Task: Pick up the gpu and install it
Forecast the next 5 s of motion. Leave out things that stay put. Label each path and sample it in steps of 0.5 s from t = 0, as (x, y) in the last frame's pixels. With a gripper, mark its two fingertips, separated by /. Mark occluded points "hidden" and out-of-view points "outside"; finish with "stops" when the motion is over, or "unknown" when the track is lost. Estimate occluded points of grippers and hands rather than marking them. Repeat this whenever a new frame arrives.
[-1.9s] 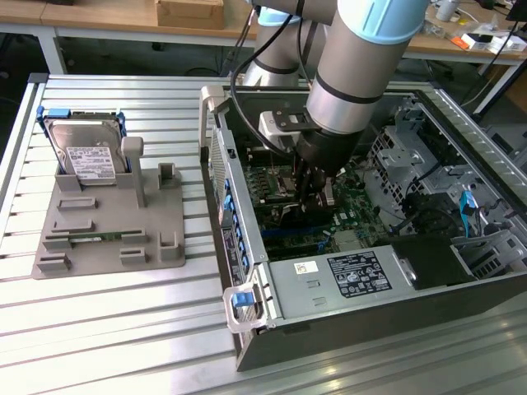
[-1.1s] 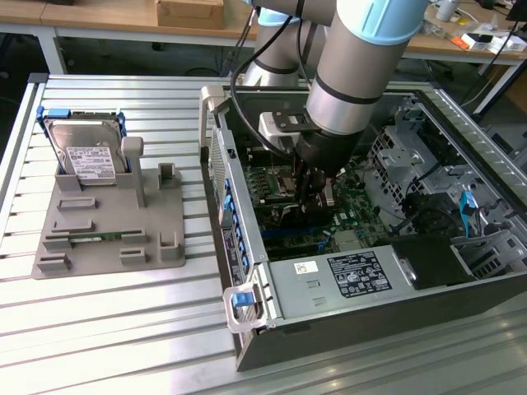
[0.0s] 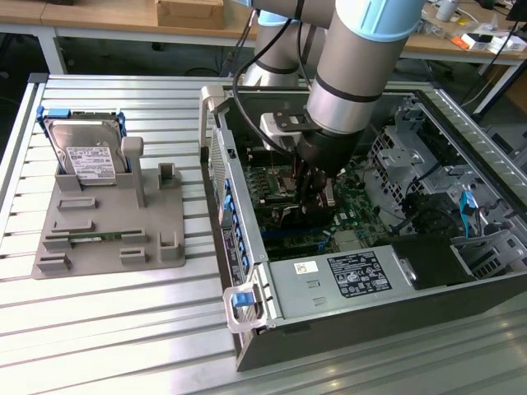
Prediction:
gripper: (298, 211)/(301, 219) (298, 212)/(301, 220) (297, 206)/(304, 224) (300, 196)/(307, 214) (304, 187)/(307, 195) (309, 178)/(310, 178) (304, 181)/(304, 181) (293, 191)/(293, 191) (289, 200)/(289, 200) (286, 207)/(286, 207) (285, 210)/(285, 211)

